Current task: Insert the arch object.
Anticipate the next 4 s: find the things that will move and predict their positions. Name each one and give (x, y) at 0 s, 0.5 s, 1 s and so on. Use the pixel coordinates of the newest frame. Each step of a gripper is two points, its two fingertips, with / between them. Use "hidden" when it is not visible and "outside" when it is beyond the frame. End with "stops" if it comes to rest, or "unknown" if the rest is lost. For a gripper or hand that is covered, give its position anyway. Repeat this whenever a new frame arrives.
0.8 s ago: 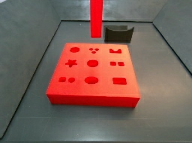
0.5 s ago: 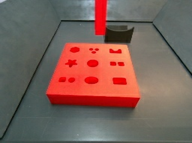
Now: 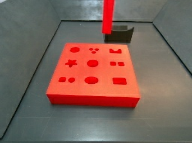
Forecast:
red arch peg: (108, 13) (112, 14) (117, 19) (122, 22) (122, 23) (119, 24) (120, 27) (119, 32) (117, 37)
gripper: outside outside outside (130, 12)/(122, 8) (129, 11)/(125, 7) (121, 15)/(121, 11) (124, 19)/(123, 14) (121, 25)/(120, 21) (119, 35)/(118, 30)

